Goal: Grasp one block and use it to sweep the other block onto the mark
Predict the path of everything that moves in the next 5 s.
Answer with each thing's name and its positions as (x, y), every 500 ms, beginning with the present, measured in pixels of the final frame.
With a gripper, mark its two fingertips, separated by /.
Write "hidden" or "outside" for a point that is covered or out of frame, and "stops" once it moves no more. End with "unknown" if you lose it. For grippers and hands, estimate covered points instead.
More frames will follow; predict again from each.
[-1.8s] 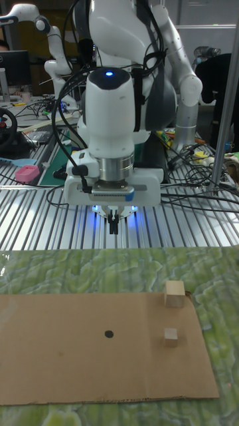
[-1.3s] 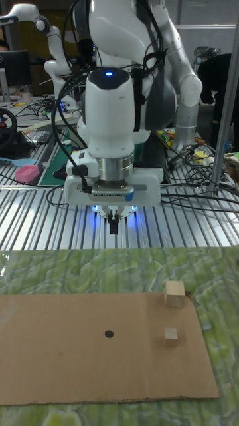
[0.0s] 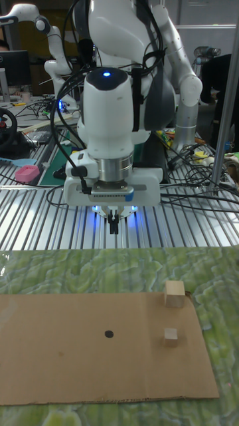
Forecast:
robot gripper: (112, 234)/(117, 234) (112, 236)/(117, 236) (112, 238)/(117, 238) (114, 240)/(118, 240) (118, 243)/(122, 243) (122, 246)/(126, 246) (123, 247)/(128, 247) (123, 247)/(127, 247) (122, 247)/(126, 247) (126, 251)/(130, 251) (130, 255)/(135, 256)

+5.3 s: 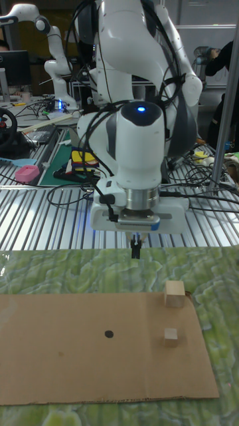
robot gripper: (133, 258)/(138, 258) (140, 260)/(145, 260) (147, 262)/(151, 262) (151, 261)/(155, 261) (165, 266)/(169, 267) (177, 272)/(182, 273) (174, 274)/(184, 275) (171, 276)/(186, 277) (169, 278)/(188, 279) (166, 279)/(190, 281) (163, 281)/(192, 283)

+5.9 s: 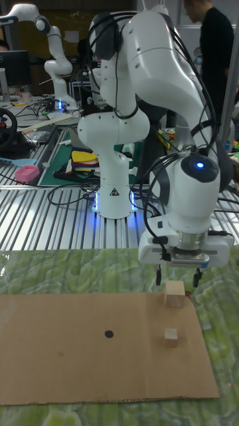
large wooden block: (174, 294) (174, 294) (174, 294) (174, 294) (174, 294) (174, 294) (175, 294) (175, 294) (175, 294) (175, 294) (181, 288)
robot gripper: (158, 284)/(195, 287) (159, 288)/(195, 290) (159, 292)/(195, 293) (159, 293)/(194, 294) (159, 294)/(194, 295) (158, 294)/(193, 296) (160, 294)/(192, 296) (161, 295)/(190, 296) (163, 295)/(189, 296) (164, 295)/(187, 296) (169, 289)/(193, 291)

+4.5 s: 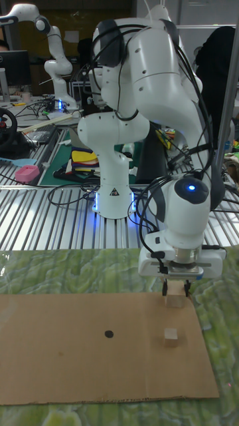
large wooden block: (175, 294) (181, 288) (191, 289) (203, 292) (207, 304) (210, 318) (207, 322) (204, 326) (201, 330) (202, 336) (203, 341)
robot gripper: (164, 295)/(187, 296) (169, 289)/(193, 291) (179, 290)/(203, 291) (189, 293)/(215, 294) (194, 305)/(220, 306) (196, 319)/(223, 320) (193, 322)/(221, 324) (190, 326)/(217, 328) (187, 329)/(214, 331) (189, 336)/(216, 338) (189, 340)/(216, 342)

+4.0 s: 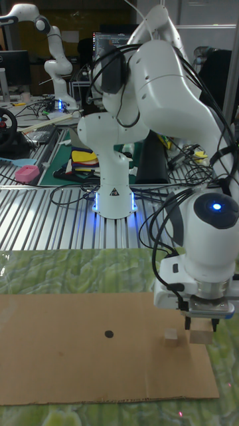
large wooden block: (201, 330) (202, 336) (203, 341) (199, 339) (196, 337) (189, 337) (183, 335) (178, 335) (175, 337) (172, 339) (169, 334)
small wooden block: (171, 338) (171, 338) (171, 338) (171, 338) (171, 338) (168, 338) (165, 337) (161, 337) (157, 338) (154, 338) (150, 337)
robot gripper: (187, 329)/(214, 331) (189, 336)/(216, 338) (189, 340)/(216, 342) (186, 338)/(213, 340) (184, 335)/(211, 338) (175, 335)/(202, 339) (170, 334)/(197, 337) (165, 334)/(192, 336) (162, 337)/(189, 338) (159, 339)/(185, 339) (156, 333)/(183, 335)

